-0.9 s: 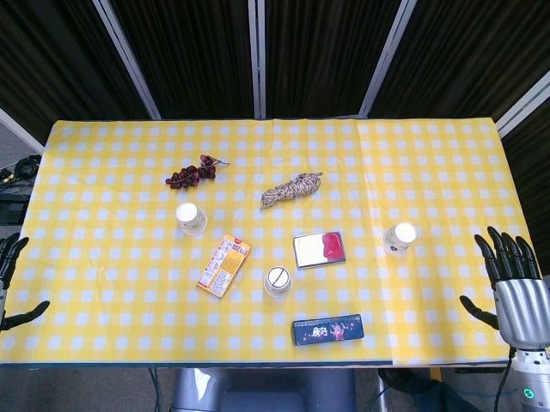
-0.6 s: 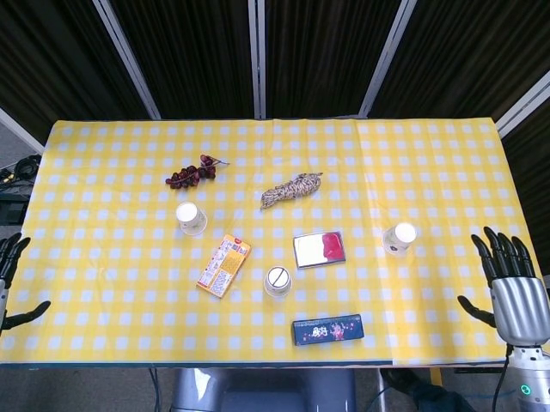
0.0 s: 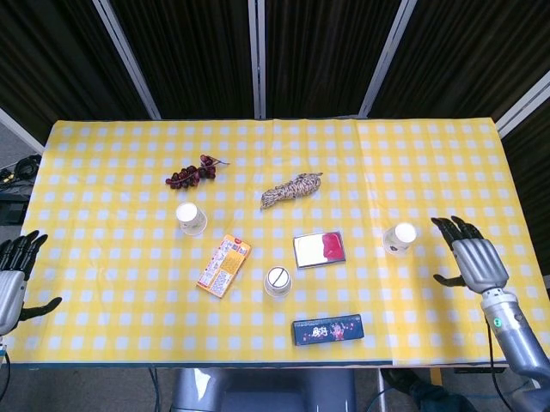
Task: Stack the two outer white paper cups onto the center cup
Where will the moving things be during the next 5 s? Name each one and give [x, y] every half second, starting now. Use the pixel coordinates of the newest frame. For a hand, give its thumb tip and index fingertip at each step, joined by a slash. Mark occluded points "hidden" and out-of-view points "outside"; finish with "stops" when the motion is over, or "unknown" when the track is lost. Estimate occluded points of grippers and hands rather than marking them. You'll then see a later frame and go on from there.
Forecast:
white paper cup: [399, 238] [399, 238] [399, 238] [380, 234] [323, 255] [293, 270] [283, 277] [278, 280] stops
left robot hand: [61, 299]/[46, 235] [63, 299]/[50, 236] [64, 299]/[51, 236] [64, 299]/[51, 236] [62, 299]/[49, 235] [61, 298]/[47, 235] [61, 298]/[47, 235] [60, 298]/[47, 235] [65, 289]/[52, 227] [112, 255]/[114, 198] [171, 237]/[187, 193]
right robot hand: [434, 276]/[431, 219] [417, 256]/[414, 208] [406, 246]/[404, 218] [388, 242]/[383, 216] [336, 263]/[322, 237] [306, 278]/[289, 254] [295, 284]/[278, 261] [301, 296]/[268, 251] [354, 279]/[327, 226] [416, 281]/[407, 223] [429, 290]/[425, 230]

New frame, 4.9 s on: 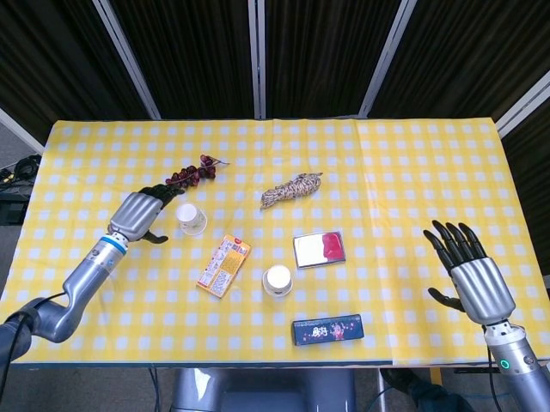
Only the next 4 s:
white paper cup: [191, 218] [191, 218] [209, 225] [233, 238] [271, 270] [276, 275] [279, 280] stops
left robot hand: [168, 239]/[184, 191] [187, 228]/[199, 200] [204, 235]/[214, 210] [227, 248]/[236, 226] [264, 281]/[279, 261] [270, 285]/[285, 266] [272, 290]/[290, 272] [256, 283]/[288, 249] [178, 265]/[192, 211]
right robot hand: [429, 290]/[424, 231] [431, 288]/[428, 228] [431, 286]/[429, 227] [432, 284]/[431, 225] [437, 281]/[439, 223] [439, 280]/[442, 220] [440, 279]/[445, 219] [442, 278]/[448, 218] [449, 278]/[457, 217]

